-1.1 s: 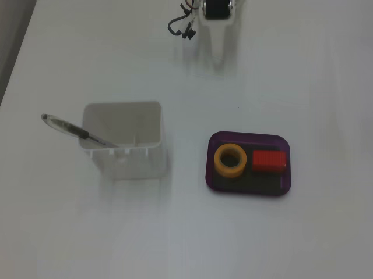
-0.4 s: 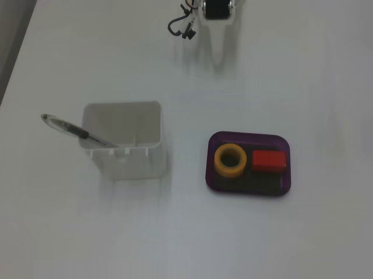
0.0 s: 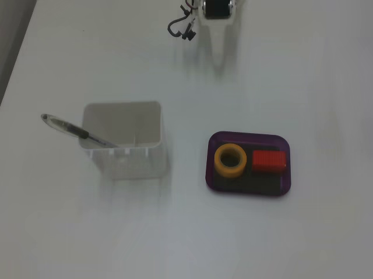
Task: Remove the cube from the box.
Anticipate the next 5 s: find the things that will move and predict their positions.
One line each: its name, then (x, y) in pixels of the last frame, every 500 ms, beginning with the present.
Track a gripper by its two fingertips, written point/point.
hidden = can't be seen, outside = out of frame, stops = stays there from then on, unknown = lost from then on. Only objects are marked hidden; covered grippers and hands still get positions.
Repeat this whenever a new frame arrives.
red block: (269, 162) (269, 162) (269, 162) (269, 162) (269, 162) (269, 160) (274, 147) (280, 101) (239, 76) (225, 74) (225, 80)
gripper: (217, 61)/(217, 61) (246, 58)/(246, 59) (288, 118)/(289, 132) (290, 151)/(291, 167) (263, 160)/(262, 175) (270, 157)/(269, 168) (268, 152)/(268, 156) (280, 105)/(280, 108) (228, 77)/(227, 81) (222, 78)/(221, 81) (222, 80)/(220, 89)

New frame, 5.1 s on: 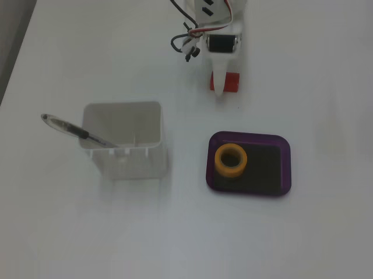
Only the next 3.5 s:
gripper: (222, 78)/(220, 91) (216, 51)/(216, 60) (193, 59)/(189, 65) (196, 58)/(192, 66) (201, 56)/(201, 56) (209, 56)/(209, 57) stops

